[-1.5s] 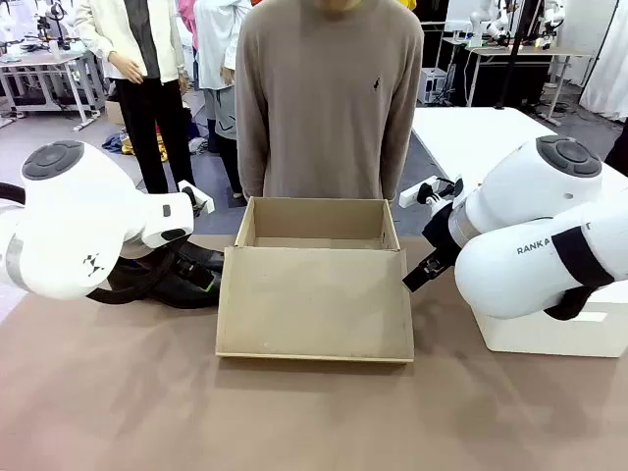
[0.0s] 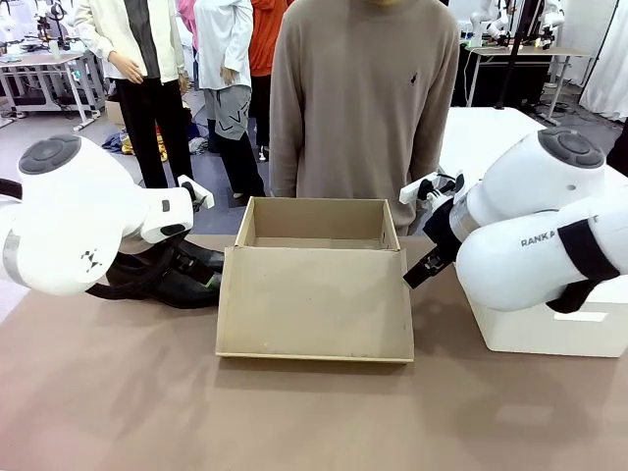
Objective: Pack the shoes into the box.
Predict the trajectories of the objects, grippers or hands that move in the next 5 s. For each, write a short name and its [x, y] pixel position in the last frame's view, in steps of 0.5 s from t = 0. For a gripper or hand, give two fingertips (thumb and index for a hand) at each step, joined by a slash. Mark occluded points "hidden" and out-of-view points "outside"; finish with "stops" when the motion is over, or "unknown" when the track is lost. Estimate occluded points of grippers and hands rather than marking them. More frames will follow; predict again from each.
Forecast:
white tissue paper: hidden hidden hidden [549, 241] [549, 241] [549, 241] [549, 241] [563, 188] [481, 132] [351, 139] [326, 173]
hand on the left: outside outside outside outside outside outside outside [328, 193]/[322, 204] [408, 135]/[402, 150] [280, 116]/[278, 131] [282, 121]/[277, 132]
hand on the right: outside outside outside [418, 235]/[422, 245] [419, 234]/[424, 244] [501, 188]/[515, 196] [542, 215]/[564, 214] [563, 128]/[579, 133] [506, 75]/[518, 79] [420, 165]/[410, 177] [383, 205]/[395, 220]
robot's left gripper: [208, 282]/[175, 262] [206, 254]/[172, 231] [198, 235]/[167, 209] [188, 218]/[172, 185] [180, 199]/[167, 171] [181, 198]/[166, 171] [180, 198]/[165, 171] [158, 191]/[152, 160] [140, 171]/[150, 142] [139, 180]/[150, 155] [140, 177]/[152, 152]
robot's right gripper: [444, 260]/[412, 284] [452, 229]/[419, 252] [461, 206]/[430, 232] [465, 181]/[447, 208] [480, 166]/[467, 192] stops

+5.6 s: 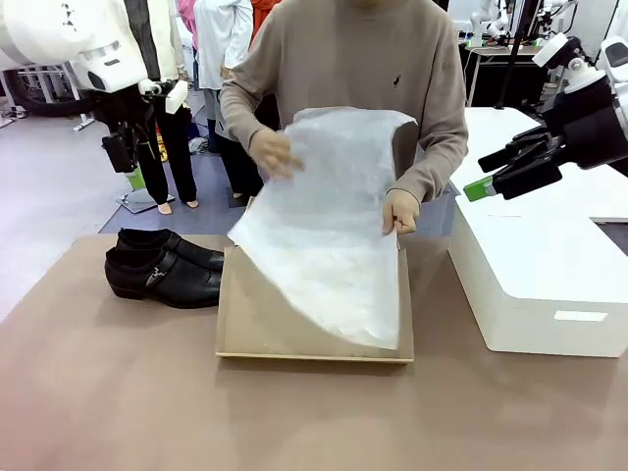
white tissue paper: [329, 226] [319, 251] [317, 269] [319, 277] stops
hand on the left: [302, 165]/[292, 177] [274, 177]/[272, 197] [270, 182]/[264, 197] [276, 207]/[264, 225] [275, 287]/[256, 311] [282, 253]/[271, 277] [319, 243]/[312, 273] [324, 266]/[312, 300] [313, 249]/[301, 278] [301, 209]/[294, 232] [280, 189]/[265, 196]
hand on the right: [386, 233]/[397, 232] [372, 197]/[389, 212] [346, 192]/[354, 203] [340, 210]/[354, 229] [335, 277]/[355, 321] [311, 221]/[326, 248] [306, 226]/[314, 241] [302, 246]/[309, 260] [302, 220]/[307, 241] [317, 181]/[321, 213] [341, 201]/[346, 210]
robot's left gripper: [138, 185]/[150, 160] [136, 206]/[148, 184] [141, 210]/[152, 190] [142, 211]/[153, 191] [142, 214]/[153, 194] [142, 219]/[151, 199] [144, 225]/[153, 207] [145, 230]/[154, 213] [147, 232]/[155, 214] [147, 237]/[155, 220] [149, 241]/[157, 225]

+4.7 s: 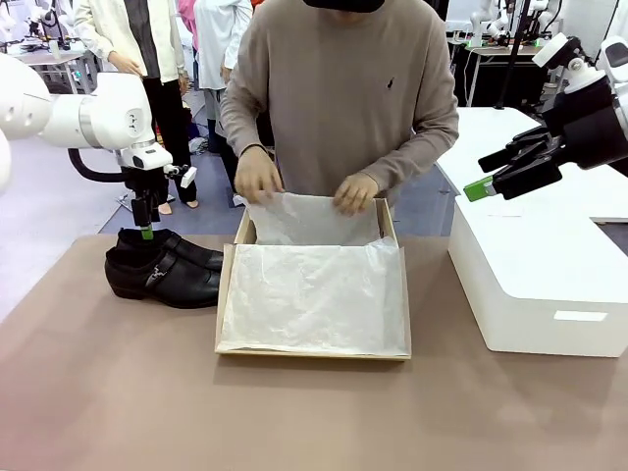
black leather shoe: [171, 253] [171, 253] [171, 253] [171, 252] [171, 249] [168, 244] [162, 225] [153, 199] [156, 180] [182, 184] [188, 183]
hand on the left: [283, 191]/[273, 202] [278, 188]/[259, 192] [278, 195]/[262, 199] [296, 179]/[288, 190] [312, 161]/[304, 173] outside outside outside outside outside outside
hand on the right: [335, 201]/[341, 210] [345, 201]/[349, 210] [354, 204]/[359, 213] [367, 191]/[376, 198] [390, 206]/[399, 211] outside outside outside outside outside outside
robot's left gripper: [147, 238]/[156, 222] [150, 243]/[159, 227] [151, 249]/[161, 235] [154, 250]/[159, 242] [156, 246]/[156, 245] [153, 243]/[153, 242] [139, 217]/[139, 217] [123, 190]/[123, 189] [135, 172]/[135, 171] [158, 177]/[159, 176] [158, 178]/[158, 177]

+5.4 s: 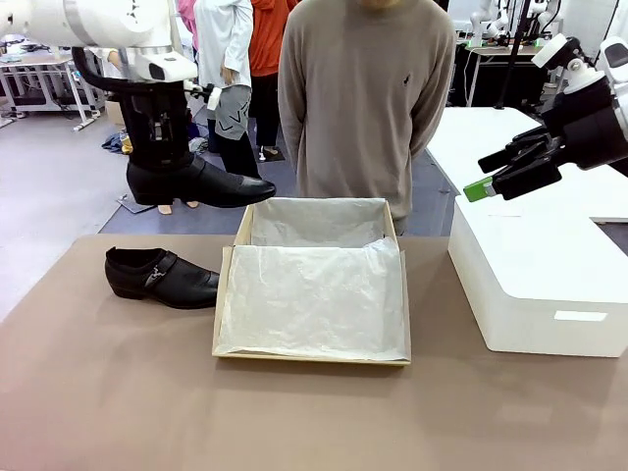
black leather shoe: [193, 182] [236, 182] [270, 189] [282, 194] [285, 198] [291, 200] [306, 200] [309, 207] [312, 213] [312, 219] [311, 226]
robot's left gripper: [170, 174]/[170, 173] [214, 175]/[214, 174] [249, 178]/[249, 178] [263, 186]/[264, 186] [263, 189]/[264, 189] [267, 188]/[267, 187] [285, 191]/[285, 190] [291, 197]/[291, 196] [290, 202]/[290, 202] [288, 210]/[288, 209] [288, 218]/[288, 217]

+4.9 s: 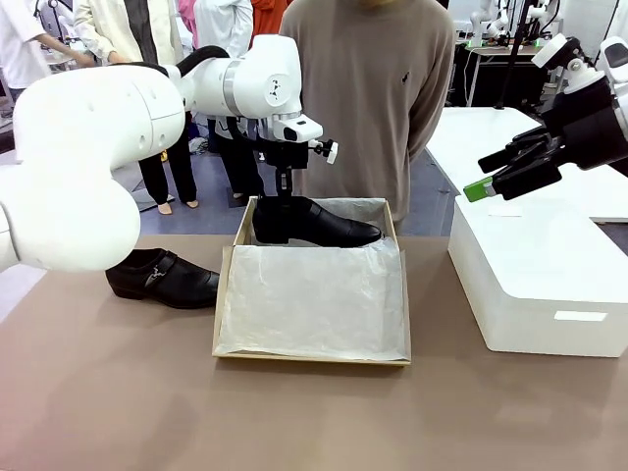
black leather shoe: [311, 224] [310, 232] [308, 236] [304, 243] [304, 243] [304, 243] [304, 243] [304, 243] [304, 243] [305, 242] [308, 237]
hand on the right: outside outside outside outside outside outside outside outside outside [384, 204]/[385, 223] [361, 218]/[361, 233]
robot's left gripper: [288, 216]/[288, 215] [287, 226]/[287, 225] [287, 226]/[287, 224] [286, 221]/[286, 211] [281, 209]/[281, 195] [284, 212]/[284, 197] [283, 212]/[284, 197] [263, 191]/[265, 177] [227, 187]/[226, 168] [166, 199]/[179, 180] [154, 202]/[171, 184]

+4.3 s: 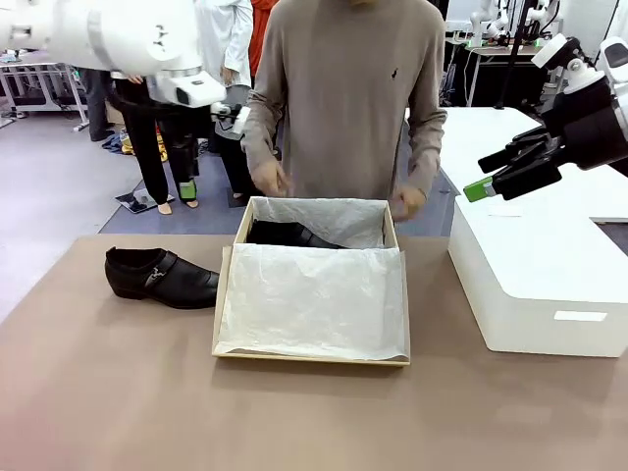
black leather shoe: [304, 243] [307, 239] [310, 234] stops
hand on the left: [289, 186]/[280, 199] [290, 193]/[282, 204] [291, 200]/[284, 208] [288, 204]/[281, 214] [280, 192]/[271, 206] [278, 174]/[266, 188] [291, 192]/[281, 213] [302, 209]/[292, 234] [304, 224]/[293, 244] [307, 227]/[296, 242] [309, 193]/[302, 208]
hand on the right: [392, 199]/[394, 219] [370, 212]/[370, 229] [348, 226]/[346, 238] [333, 231]/[328, 244] [338, 216]/[334, 230] [355, 197]/[359, 206] [362, 215]/[369, 222] [362, 229]/[373, 236] [340, 228]/[354, 244] [323, 225]/[339, 249] [335, 219]/[343, 244]
robot's left gripper: [189, 195]/[196, 175] [152, 203]/[169, 184] [156, 202]/[172, 183] [156, 202]/[172, 183] [138, 210]/[153, 190] [132, 239]/[146, 215] [135, 242]/[148, 218] [136, 245]/[149, 221] [136, 251]/[148, 229] [139, 254]/[151, 233] [137, 258]/[150, 238]

